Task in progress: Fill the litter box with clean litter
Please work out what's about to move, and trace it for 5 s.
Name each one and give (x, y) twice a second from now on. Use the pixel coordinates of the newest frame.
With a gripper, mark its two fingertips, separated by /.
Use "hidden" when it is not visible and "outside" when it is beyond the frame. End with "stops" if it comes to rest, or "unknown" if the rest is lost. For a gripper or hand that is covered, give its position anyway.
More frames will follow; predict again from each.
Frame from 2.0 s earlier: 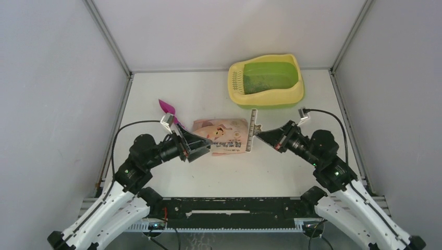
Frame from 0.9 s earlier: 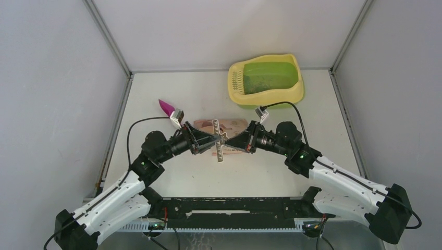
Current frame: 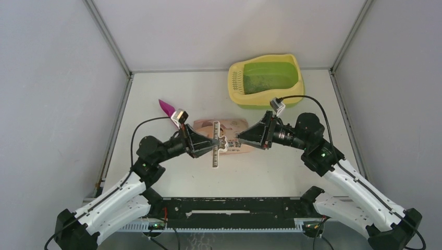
robot's left gripper: (219, 142)/(219, 142) (219, 147)/(219, 147) (219, 146)/(219, 146) (219, 147)/(219, 147) (220, 147)/(220, 147) (221, 151)/(218, 145) (220, 149)/(219, 148) (219, 150)/(219, 149) (219, 150)/(218, 150) (218, 151)/(218, 149) (210, 149)/(209, 143)
robot's right gripper: (236, 137)/(238, 140) (229, 146)/(232, 150) (225, 145)/(227, 147) (224, 144)/(225, 146) (222, 146)/(223, 148) (223, 148)/(224, 149) (222, 148)/(224, 149) (222, 150)/(224, 151) (222, 151)/(225, 152) (223, 151)/(223, 151) (224, 149)/(224, 149)

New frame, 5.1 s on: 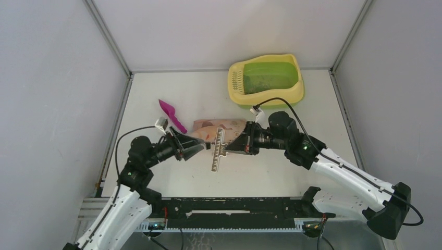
piano-key bag clip: (219, 149) (217, 139) hidden hidden hidden hidden hidden hidden hidden (218, 155) (218, 155)
robot's left gripper: (203, 146)/(203, 140) (187, 151)/(191, 145) (173, 148)/(177, 141) (173, 146)/(177, 140) (172, 146)/(175, 139) (172, 145)/(175, 138) (173, 144)/(176, 138) (173, 143)/(176, 137) (173, 143)/(175, 136) (173, 142)/(175, 135) (170, 148)/(175, 134)
robot's right gripper: (225, 149)/(225, 149) (222, 139)/(222, 139) (218, 138)/(218, 138) (212, 140)/(212, 140) (208, 145)/(208, 145) (209, 141)/(209, 141) (210, 140)/(210, 140) (213, 135)/(213, 135) (215, 138)/(214, 128) (209, 134)/(214, 120) (238, 147)/(247, 136)

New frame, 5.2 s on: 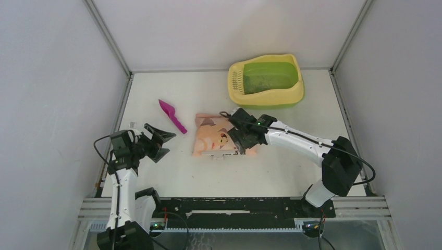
piano-key bag clip: (218, 155) (218, 155) (216, 154) (212, 152) (207, 148) (208, 150) stops
robot's left gripper: (169, 149)/(174, 135) (168, 149)/(174, 135) (169, 150)/(175, 136) (170, 150)/(176, 137) (170, 151)/(176, 137) (170, 151)/(177, 137) (172, 151)/(179, 137) (173, 150)/(180, 137) stops
robot's right gripper: (242, 148)/(254, 140) (246, 146)/(261, 147) (241, 151)/(254, 153) (244, 149)/(252, 150) (244, 146)/(244, 146) (251, 142)/(251, 142) (263, 144)/(268, 145) (241, 150)/(247, 152) (239, 149)/(244, 151) (240, 149)/(246, 151) (243, 147)/(250, 150)

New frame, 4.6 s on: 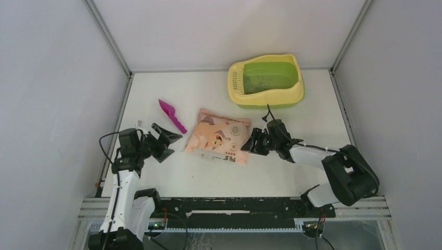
piano-key bag clip: (209, 154) (207, 153) (204, 152) (202, 150) (201, 150) (201, 151) (201, 151) (202, 151) (223, 156) (245, 156) (250, 155)
pink cat litter bag: (220, 137) (219, 136) (217, 136) (216, 135) (216, 135) (215, 135) (215, 135) (216, 135) (225, 136) (241, 138) (243, 138)
robot's left gripper: (174, 150)/(181, 136) (177, 151)/(186, 139) (183, 148)/(188, 144) (182, 146)/(189, 140) (181, 123)/(191, 117) (187, 119)/(190, 118) (184, 129)/(188, 127) (179, 136)/(184, 134) (194, 140)/(199, 138) (216, 157)/(221, 157) (205, 124)/(211, 123)
robot's right gripper: (242, 148)/(249, 150) (241, 148)/(247, 151) (237, 149)/(241, 152) (239, 150)/(239, 150) (255, 138)/(257, 139) (247, 153)/(252, 155) (244, 155)/(250, 157) (242, 154)/(249, 156) (238, 145)/(245, 147) (253, 160)/(261, 163) (265, 148)/(272, 154)

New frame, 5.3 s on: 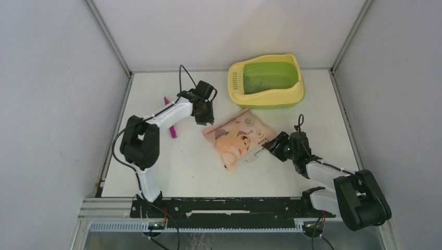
piano-key bag clip: (250, 155) (248, 154) (252, 153) (262, 151) (275, 156) (290, 163) (294, 162) (294, 160) stops
pink cat litter bag: (240, 138) (239, 138) (240, 138) (248, 139) (260, 145) (273, 152) stops
yellow and green litter box: (267, 82) (267, 82) (267, 82) (267, 82) (267, 82) (267, 82) (267, 82) (267, 82) (265, 83) (250, 93) (236, 103)
robot's left gripper: (207, 124)/(212, 123) (212, 128)/(216, 128) (217, 130)/(221, 130) (223, 134)/(227, 134) (226, 132)/(230, 132) (243, 71)/(248, 71) (246, 86)/(251, 85) (243, 87)/(249, 87) (242, 88)/(248, 88) (235, 93)/(240, 94) (219, 114)/(224, 114)
robot's right gripper: (263, 145)/(270, 151) (255, 140)/(261, 145) (254, 140)/(260, 144) (258, 129)/(259, 130) (275, 135)/(276, 135) (291, 147)/(292, 148) (284, 134)/(297, 144) (284, 132)/(297, 142) (284, 132)/(296, 142) (284, 132)/(296, 142) (284, 135)/(293, 142)

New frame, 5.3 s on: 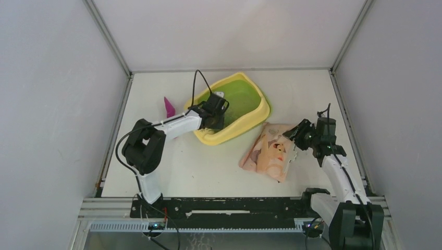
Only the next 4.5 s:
piano-key bag clip: (291, 158) (281, 146) (282, 134) (287, 129) (290, 132) stops
pink cat litter bag: (271, 151) (261, 140) (262, 131) (266, 127) stops
yellow and green litter box: (229, 108) (218, 117) (215, 118) stops
robot's left gripper: (217, 126)/(223, 126) (219, 135)/(224, 136) (229, 123)/(234, 124) (231, 117)/(236, 118) (226, 105)/(236, 105) (178, 108)/(199, 105) (155, 141)/(174, 133) (139, 130)/(156, 120) (134, 129)/(151, 120) (127, 132)/(143, 121)
robot's right gripper: (283, 134)/(288, 138) (270, 128)/(272, 130) (272, 115)/(274, 117) (271, 104)/(273, 106) (287, 109)/(299, 120) (272, 121)/(288, 124) (261, 133)/(279, 133) (302, 118)/(319, 126) (301, 126)/(319, 133) (296, 125)/(314, 130)

